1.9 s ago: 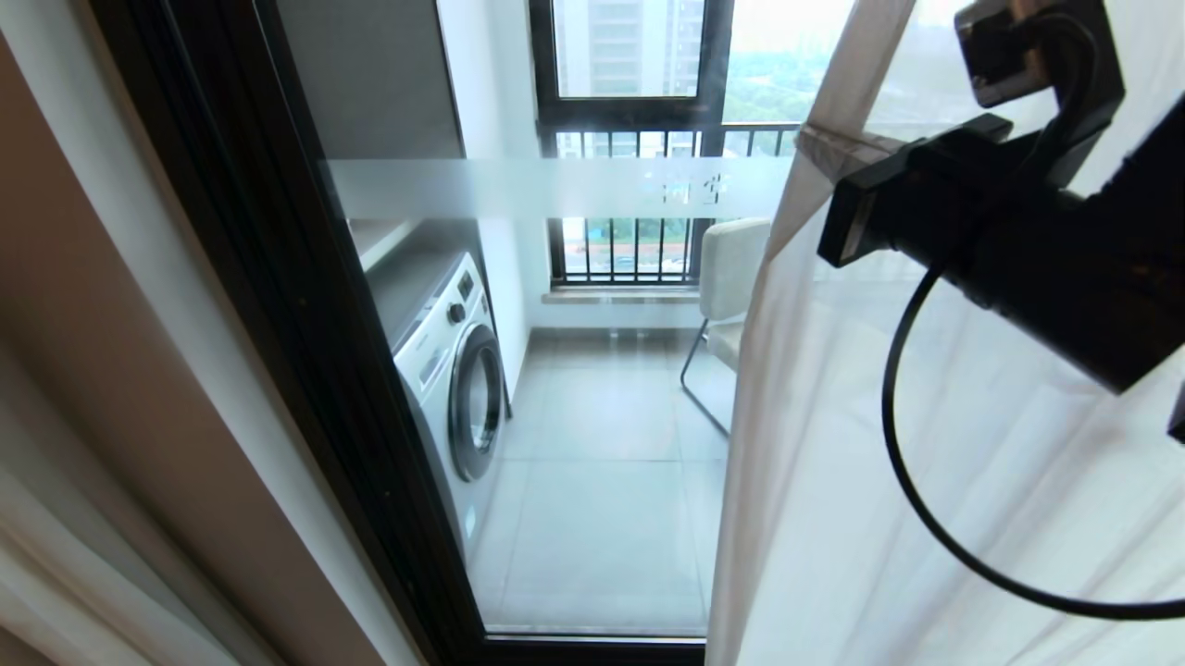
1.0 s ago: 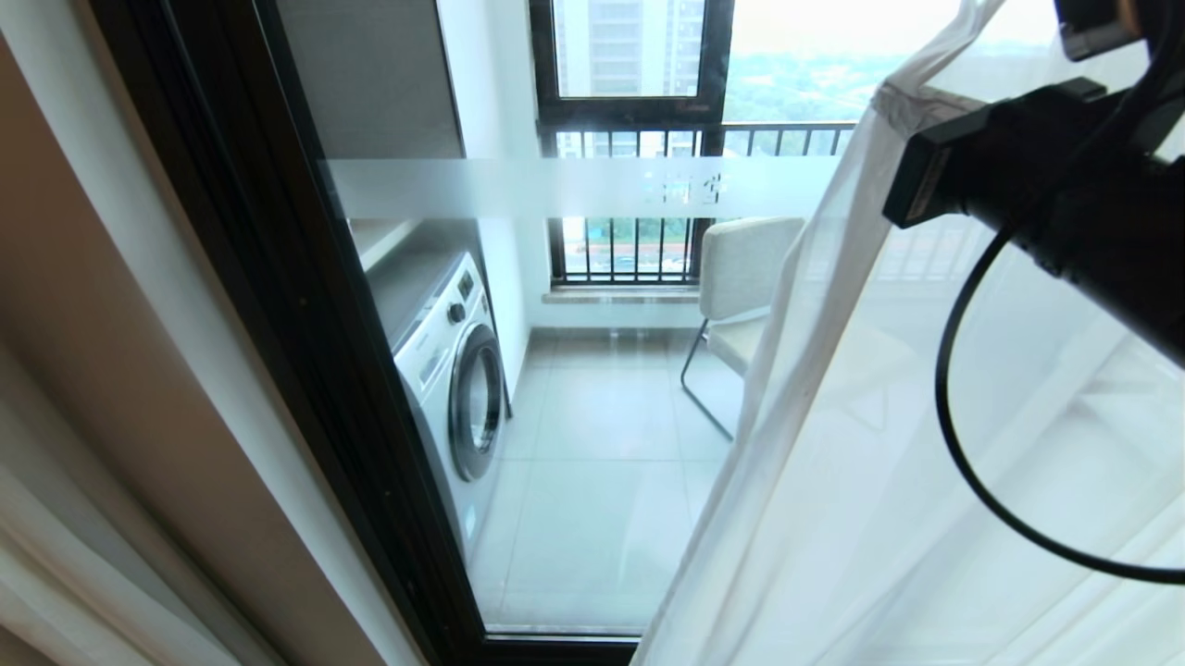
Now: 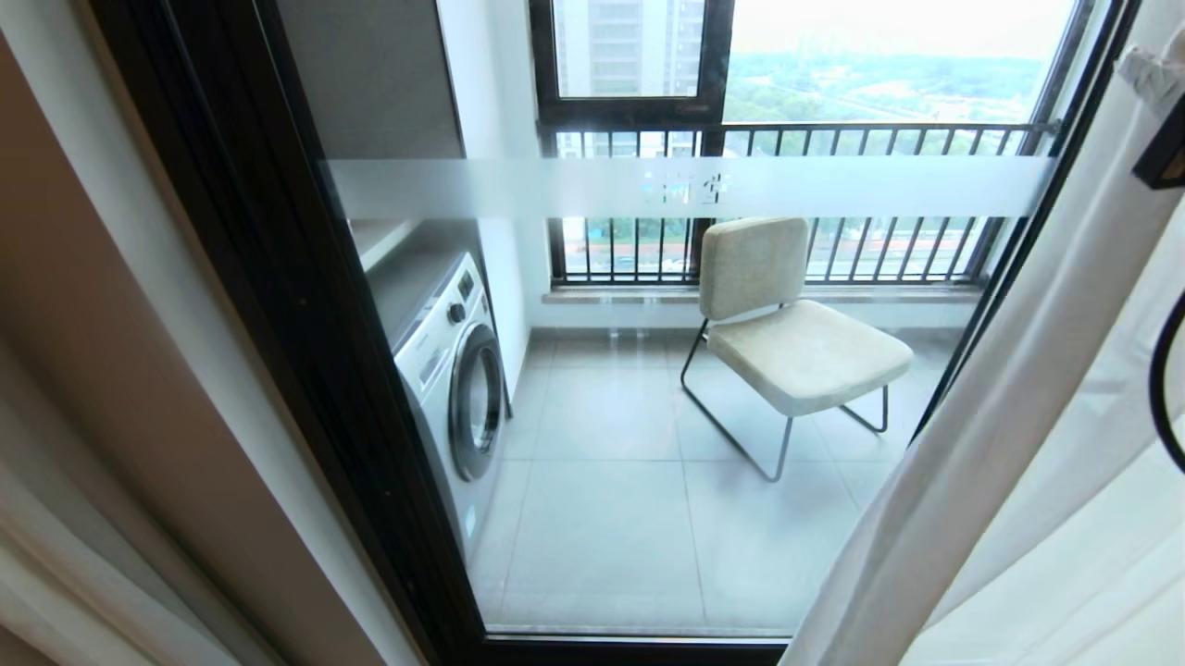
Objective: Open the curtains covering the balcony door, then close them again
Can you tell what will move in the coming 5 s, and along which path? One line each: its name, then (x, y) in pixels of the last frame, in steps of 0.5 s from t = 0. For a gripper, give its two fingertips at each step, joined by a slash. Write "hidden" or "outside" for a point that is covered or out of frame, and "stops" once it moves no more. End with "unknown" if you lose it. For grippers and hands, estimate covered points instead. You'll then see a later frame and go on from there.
white sheer curtain: (1052, 435) (1066, 456) (1075, 480) (1068, 453) (1065, 447) (1070, 457) (1075, 465) (1079, 467) (1076, 462) (1070, 454) (1064, 446)

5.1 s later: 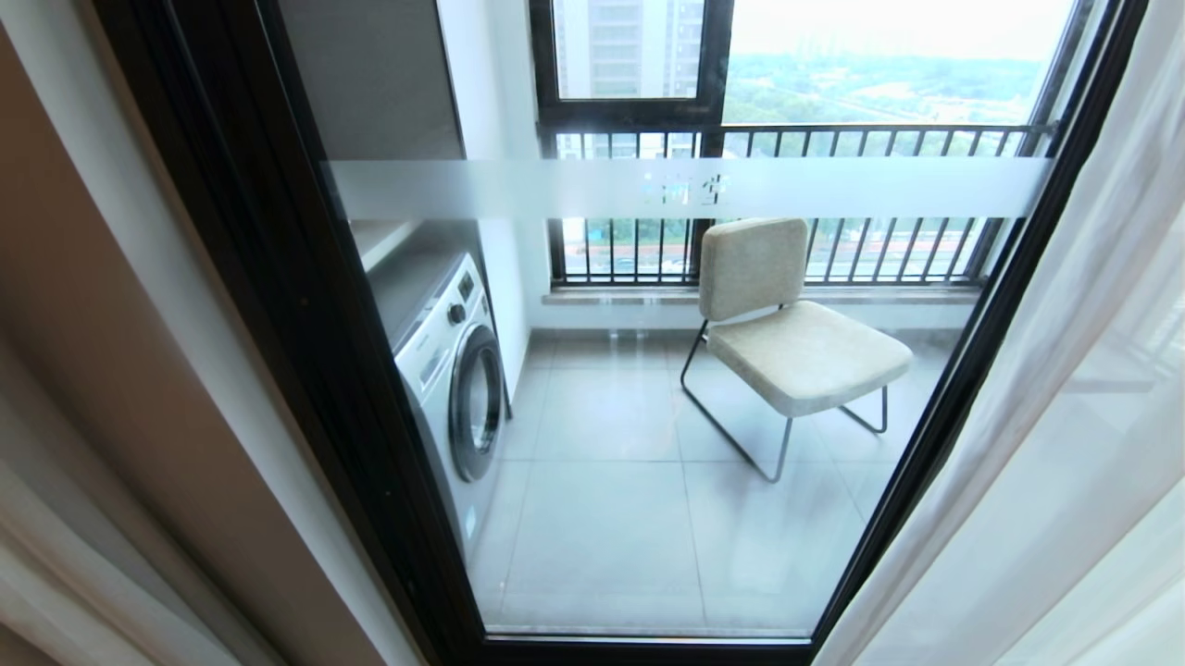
white sheer curtain: (1063, 444) (1063, 444) (1066, 449) (1069, 454) (1074, 463) (1085, 487) (1094, 515) (1091, 509) stops
white sheer curtain: (78, 564) (78, 564) (78, 564) (78, 564) (81, 559) (90, 541) (100, 518) stops

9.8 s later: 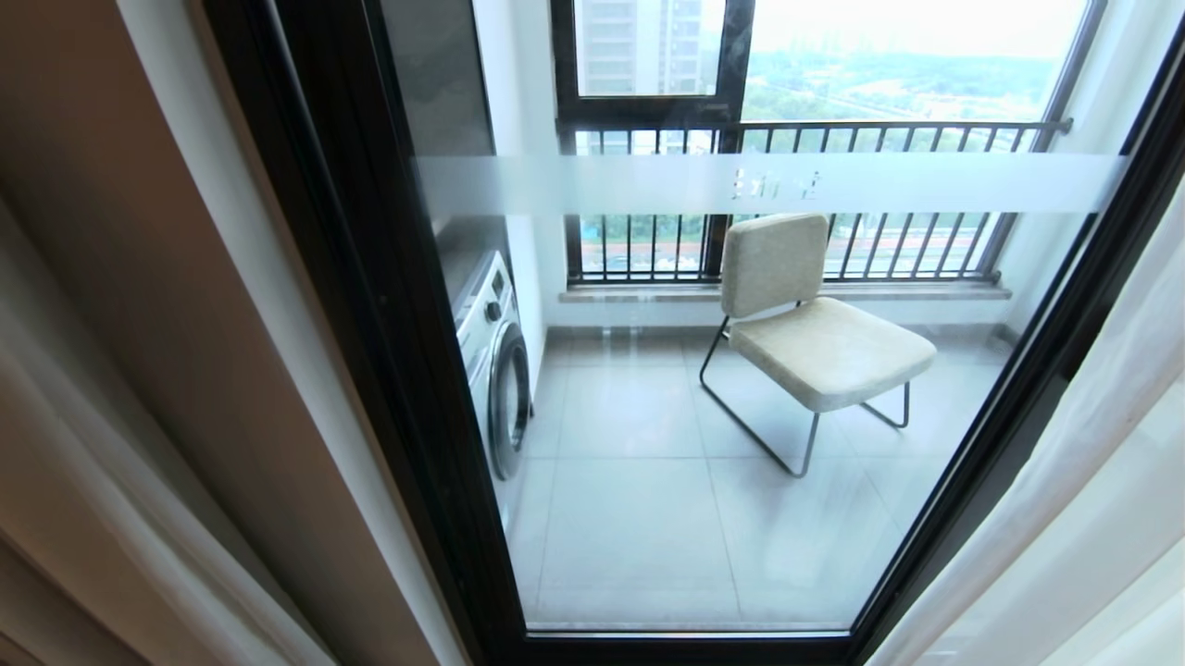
white sheer curtain: (1091, 507) (1091, 507) (1091, 507) (1091, 507) (1091, 507) (1089, 505) (1071, 460) (1037, 406) (1000, 369) (959, 351) (909, 338)
white sheer curtain: (100, 507) (113, 485) (126, 464) (138, 440) (146, 411) (151, 404) (151, 396) (152, 392) (158, 391) stops
left gripper: outside outside outside (70, 83)/(61, 74) (126, 87)/(117, 78) (143, 99)/(134, 90) (155, 110)/(146, 101) (165, 117)/(156, 108) (172, 116)/(163, 106) (177, 103)/(167, 94) (188, 93)/(179, 83)

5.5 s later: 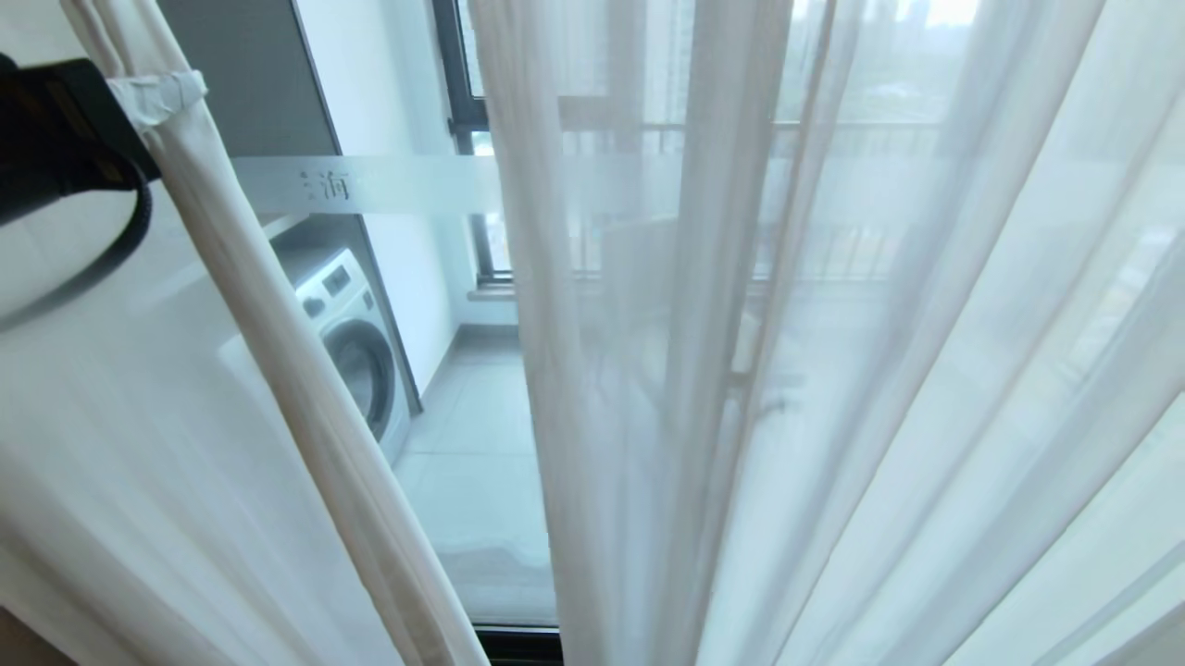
white sheer curtain: (859, 327) (791, 321) (746, 316) (736, 316) (726, 316) (747, 319) (768, 322) (803, 326) (846, 331) (843, 331) (802, 326)
white sheer curtain: (170, 385) (167, 382) (166, 382) (170, 384) (174, 387) (195, 377) (217, 368) (296, 356) (367, 352) (362, 352) (285, 356)
left gripper: (202, 85)/(193, 76) (203, 85)/(194, 76) (205, 85)/(195, 76) (207, 84)/(197, 75) (209, 83)/(198, 74) (270, 45)/(258, 37) (331, 7)/(318, 0) (561, 3)/(548, 0) (756, 8)/(743, 2) (724, 9)/(712, 2) outside

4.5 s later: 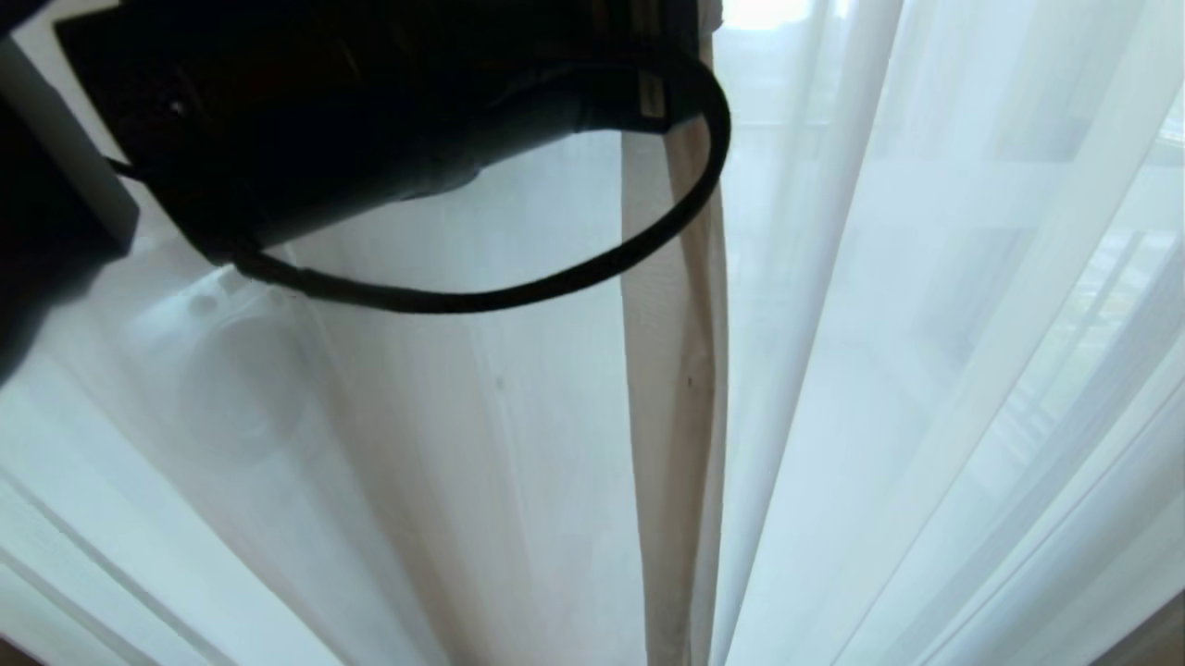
white sheer curtain: (842, 331) (799, 326) (755, 316) (729, 316) (722, 316) (707, 315) stops
white sheer curtain: (361, 352) (279, 357) (202, 385) (168, 398) (156, 394) (132, 442) (123, 453) stops
left gripper: (720, 9)/(707, 2) outside (230, 2)/(211, 0) (194, 25)/(140, 9) (191, 31)/(74, 7) (98, 62)/(15, 38) outside outside outside outside outside

